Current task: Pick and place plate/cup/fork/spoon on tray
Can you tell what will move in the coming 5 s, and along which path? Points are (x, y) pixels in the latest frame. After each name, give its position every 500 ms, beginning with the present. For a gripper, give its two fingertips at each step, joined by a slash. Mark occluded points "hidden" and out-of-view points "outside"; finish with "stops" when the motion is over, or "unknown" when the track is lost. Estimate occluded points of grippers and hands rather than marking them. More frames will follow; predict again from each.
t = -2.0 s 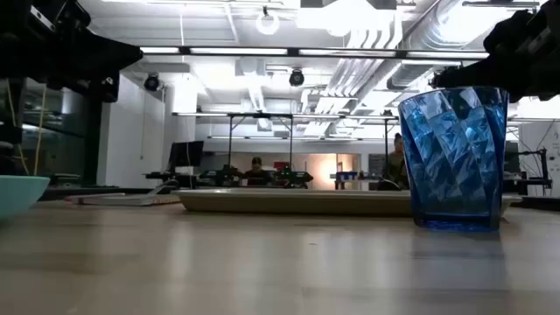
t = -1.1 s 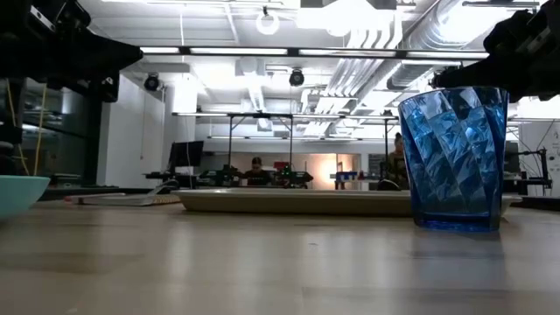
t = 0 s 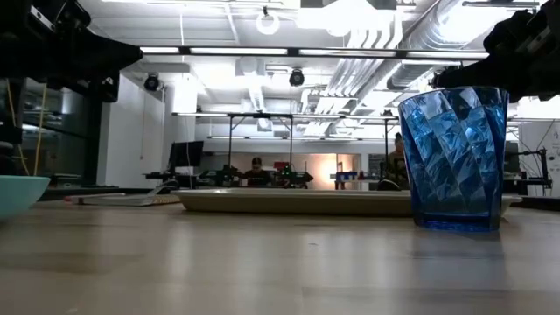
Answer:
robot's left gripper: (144, 45)/(144, 45) (144, 45)/(144, 45) (144, 45)/(144, 44) (144, 45)/(144, 45) (144, 45)/(144, 45) (144, 45)/(144, 45) (144, 45)/(144, 44) (143, 25)/(143, 25) (167, 27)/(164, 18) (162, 72)/(144, 57) (60, 131)/(1, 116)

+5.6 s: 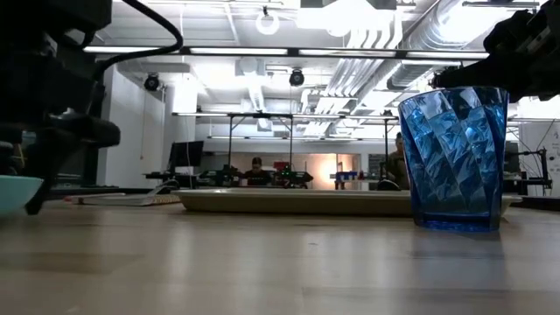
teal plate: (14, 194) (20, 166) (25, 139) (184, 67) (317, 82) (327, 131) (337, 181) (332, 185) stops
robot's left gripper: (28, 199)/outside (13, 199)/outside (36, 152)/(36, 152) (200, 39)/(200, 39) (277, 84)/(277, 84) (284, 142)/(284, 142) (286, 170)/(286, 170) (283, 176)/(283, 176) (278, 176)/(282, 176) (283, 122)/(292, 120) (287, 24)/(292, 12)

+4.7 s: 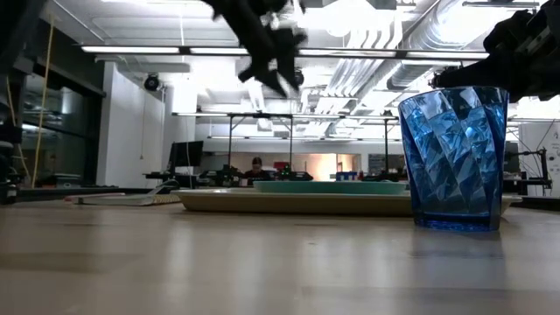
robot's left gripper: (291, 83)/(300, 78) (264, 1)/outside outside stops
robot's right gripper: (438, 81)/(438, 81) (438, 81)/(438, 81) (438, 81)/(438, 81) (438, 81)/(438, 81) (438, 81)/(438, 81) (435, 41)/(435, 41) outside outside (384, 56)/(386, 66) (423, 111)/(424, 124) (449, 140)/(446, 149)

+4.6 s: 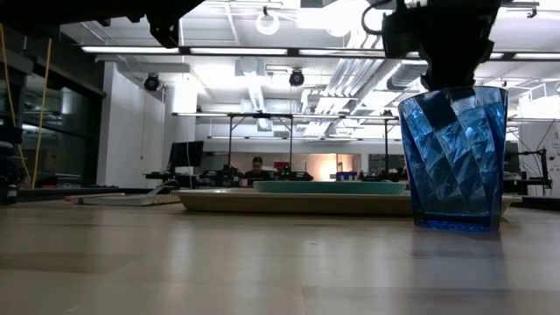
blue faceted cup: (455, 157) (455, 157) (456, 157) (457, 157) (457, 157) (458, 157) (468, 156) (439, 106) (353, 60) (372, 79) (394, 139)
robot's right gripper: (431, 121)/(431, 132) (451, 147)/(447, 154) (452, 156)/(448, 162) (444, 155)/(447, 162) (445, 156)/(447, 161) (446, 158)/(446, 159) (446, 158)/(446, 158) (445, 113)/(445, 113) (358, 59)/(358, 59) (387, 81)/(387, 81) (413, 153)/(413, 153)

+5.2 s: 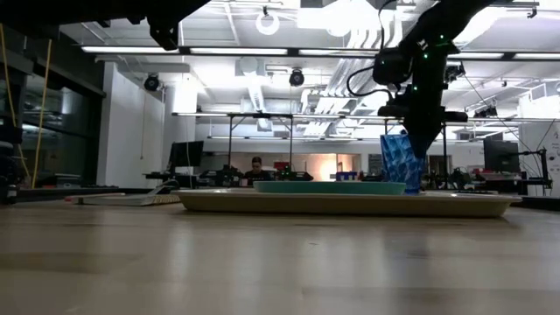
robot's left gripper: outside outside outside outside outside outside outside outside outside (200, 0)/outside (201, 2)/outside
robot's right gripper: (416, 159)/(416, 159) (418, 160)/(418, 160) (418, 167)/(418, 167) (418, 168)/(419, 168) (415, 168)/(426, 167) (406, 139)/(422, 141) (389, 73)/(400, 82) (380, 49)/(383, 62) (391, 4)/(386, 25) outside/(386, 19) outside/(386, 19)

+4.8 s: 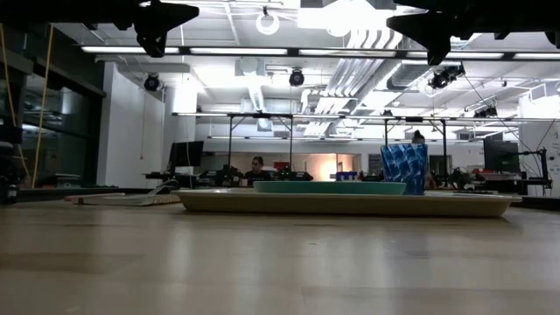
robot's left gripper: (201, 2)/outside (201, 2)/outside (201, 2)/outside (201, 51)/(205, 40) (159, 132)/(169, 133) (137, 161)/(148, 164) (122, 176)/(133, 182) (122, 182)/(133, 189) (124, 183)/(135, 189) (136, 179)/(147, 184) (155, 176)/(164, 178)

